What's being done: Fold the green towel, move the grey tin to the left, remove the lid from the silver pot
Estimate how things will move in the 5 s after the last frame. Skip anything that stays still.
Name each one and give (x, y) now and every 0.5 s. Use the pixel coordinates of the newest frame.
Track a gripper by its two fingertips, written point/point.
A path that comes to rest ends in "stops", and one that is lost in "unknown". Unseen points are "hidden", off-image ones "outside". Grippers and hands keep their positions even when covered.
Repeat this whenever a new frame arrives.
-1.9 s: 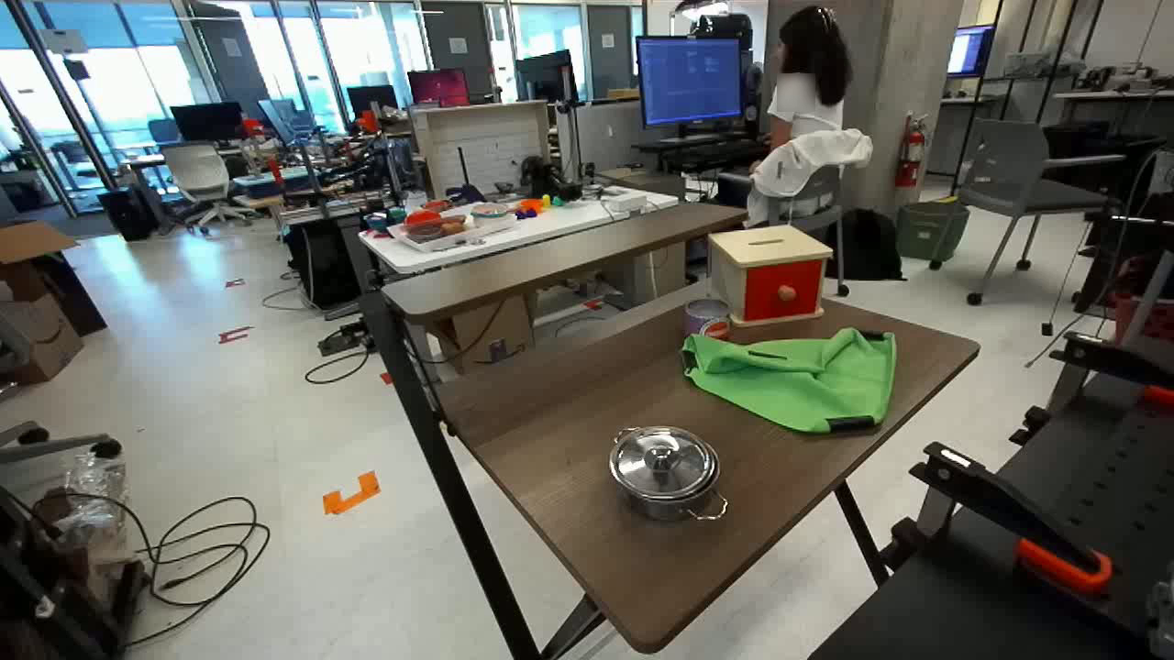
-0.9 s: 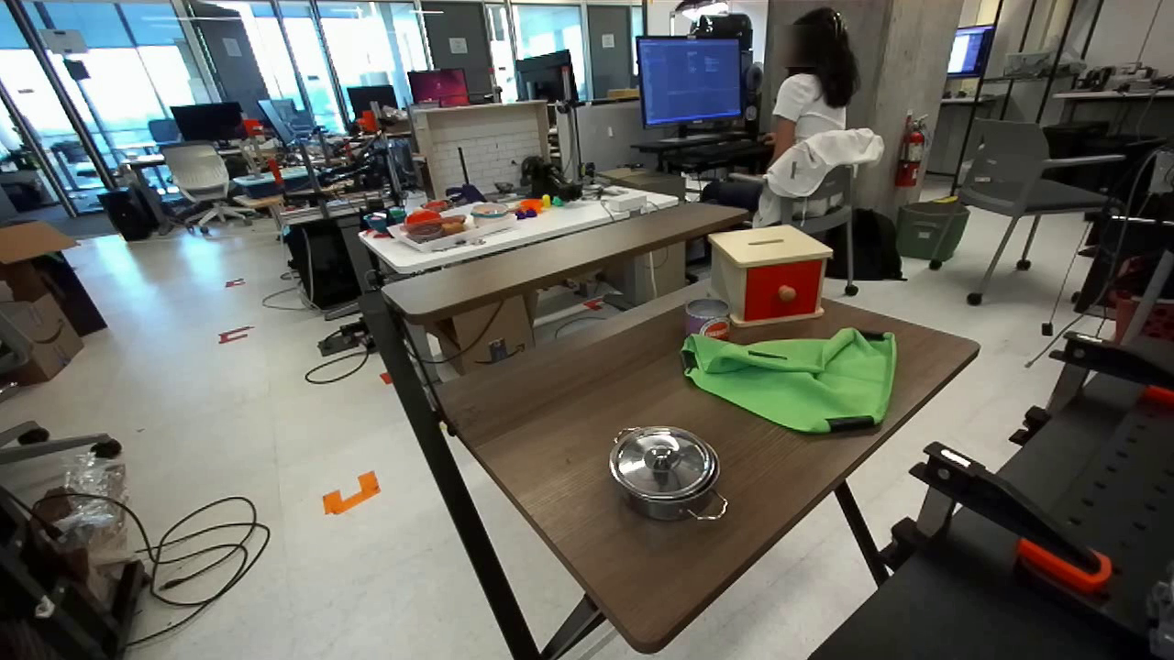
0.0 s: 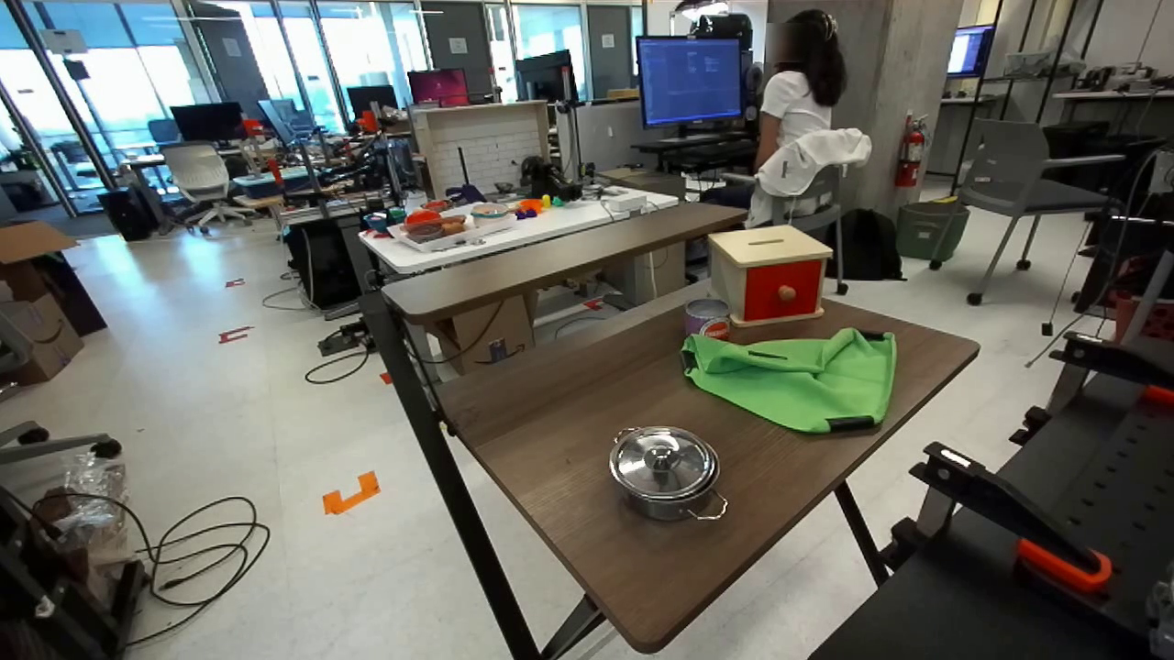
green towel: (798, 378) (798, 378) (798, 378) (798, 378) (798, 378) (798, 378) (792, 378) (766, 378) (738, 378) (713, 371) (733, 354)
gripper: outside (783, 132)/(679, 117) (759, 224)/(675, 215) (742, 279)/(668, 271) (732, 322)/(665, 317) (714, 339)/(653, 333) (711, 362)/(659, 358) (679, 364)/(662, 364) (651, 361)/(648, 361) (638, 298)/(634, 298) (724, 260)/(721, 260)

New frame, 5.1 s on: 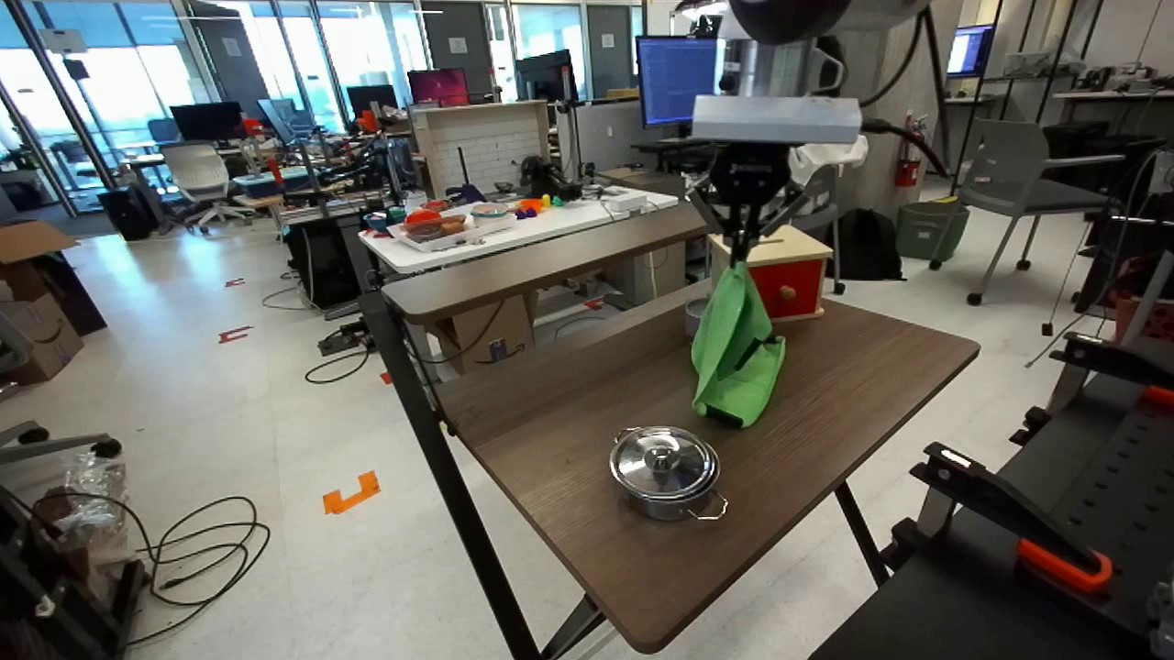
green towel: (736, 352) (787, 359) (812, 375) stops
grey tin with red label: (706, 325) (706, 325) (706, 325) (706, 325) (706, 325) (706, 325) (706, 325) (706, 325) (699, 325) (666, 327) (612, 353)
gripper: (740, 265)/(737, 265) (845, 313)/(842, 313) (886, 341)/(866, 343) (874, 324)/(813, 331) (801, 278)/(732, 283) (772, 280)/(707, 285) (760, 285)/(699, 292) (736, 301)/(677, 306) (723, 317)/(678, 319) (703, 317)/(660, 317) (633, 341)/(584, 341)

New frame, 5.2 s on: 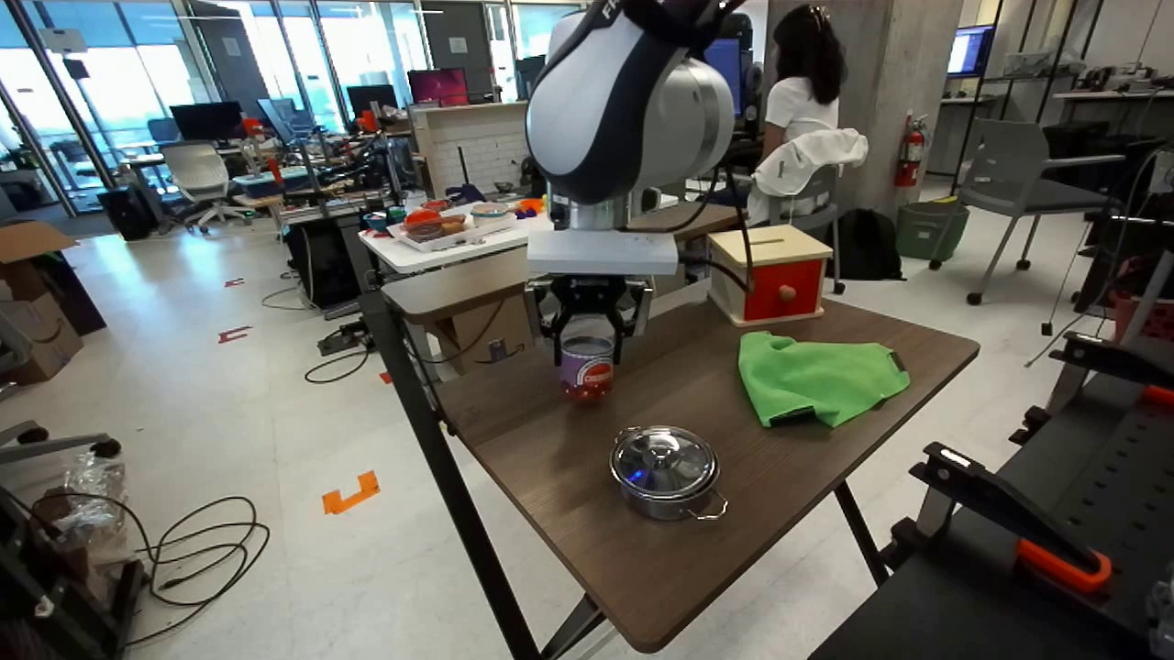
grey tin with red label: (587, 368) (584, 393) stops
silver pot lid: (660, 460) (660, 460) (660, 460) (660, 460) (660, 460) (660, 460) (660, 460) (660, 460) (661, 460) (664, 458) (648, 423)
gripper: (615, 360)/(564, 361) (618, 387)/(553, 392) (612, 387)/(538, 391) (639, 351)/(557, 357) (747, 384)/(662, 402) (795, 425)/(710, 449) (783, 432)/(698, 458) (756, 433)/(671, 459) (730, 435)/(648, 459) (689, 451)/(653, 461) (673, 451)/(655, 457)

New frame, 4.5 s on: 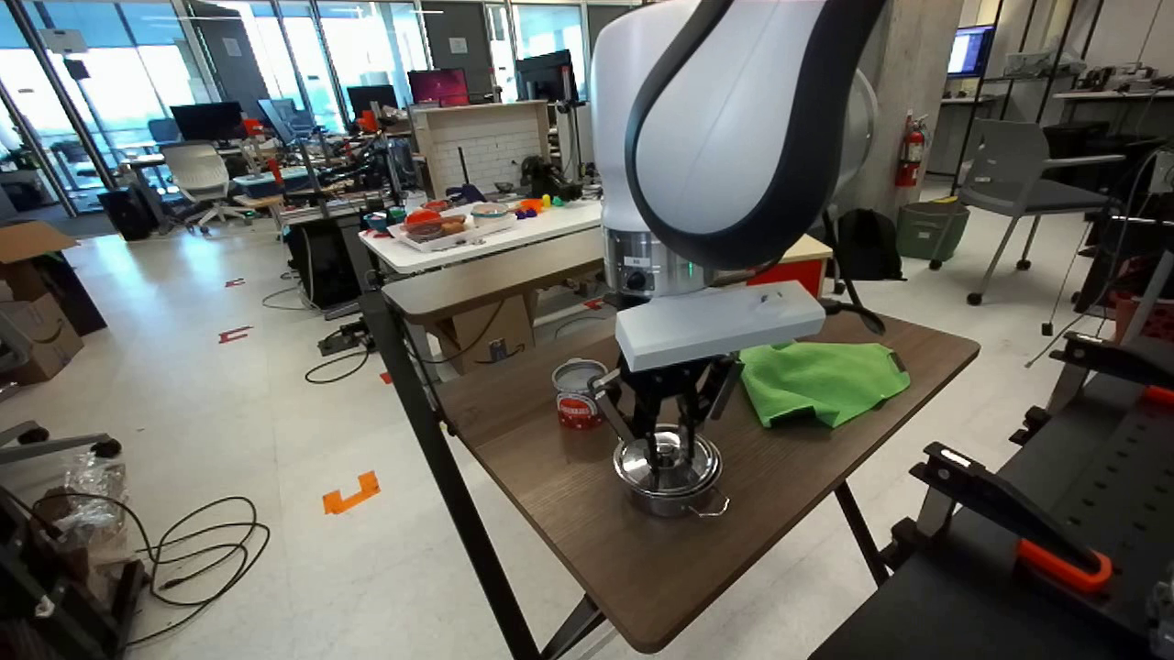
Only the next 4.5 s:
silver pot lid: (664, 458) (647, 420) (630, 382) (615, 346) (629, 336) (643, 327) (650, 331) (648, 354) (649, 368) (649, 368)
gripper: (686, 451)/(653, 461) (672, 451)/(654, 456) (638, 413)/(619, 417) (628, 339)/(610, 341) (628, 281)/(612, 280) (650, 296)/(636, 295) (662, 334)/(648, 334) (656, 354)/(642, 354) (659, 367)/(641, 368) (658, 348)/(604, 348)

